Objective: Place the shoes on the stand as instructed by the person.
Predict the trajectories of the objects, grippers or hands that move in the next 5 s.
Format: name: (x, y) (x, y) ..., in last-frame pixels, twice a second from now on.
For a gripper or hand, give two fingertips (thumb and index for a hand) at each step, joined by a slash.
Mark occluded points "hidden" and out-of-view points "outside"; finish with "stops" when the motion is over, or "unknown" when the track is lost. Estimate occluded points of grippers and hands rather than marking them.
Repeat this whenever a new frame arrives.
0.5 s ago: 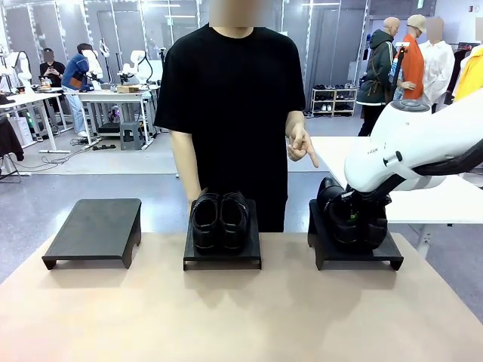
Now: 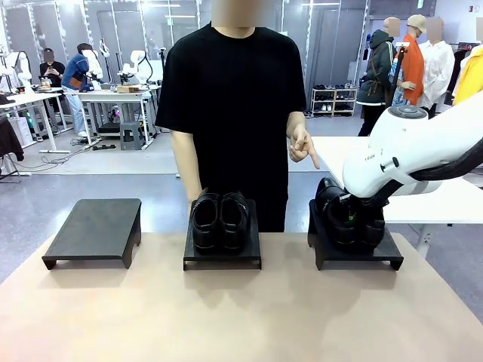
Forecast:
human hand on the left: (203, 219)/(198, 228) (206, 217)/(202, 227) (209, 216)/(205, 225) (212, 214)/(208, 223) (215, 213)/(211, 222) (219, 212)/(215, 221) (223, 211)/(219, 221) (215, 214)/(211, 222) (189, 222)/(185, 229) (182, 224)/(178, 231) (177, 225)/(173, 232)
human hand on the right: (297, 149)/(318, 168) (297, 151)/(318, 169) (297, 154)/(318, 170) (298, 189)/(310, 198) (303, 214)/(307, 219) (308, 217)/(312, 223) (312, 219)/(317, 225) (298, 225)/(303, 231) (274, 226)/(279, 232) (272, 227)/(277, 232) (268, 227)/(273, 233)
robot's right gripper: (355, 220)/(351, 220) (369, 217)/(341, 216) (371, 216)/(342, 215) (372, 216)/(341, 214) (372, 216)/(341, 214) (372, 216)/(341, 214) (386, 208)/(352, 198) (445, 236)/(418, 210) outside outside outside

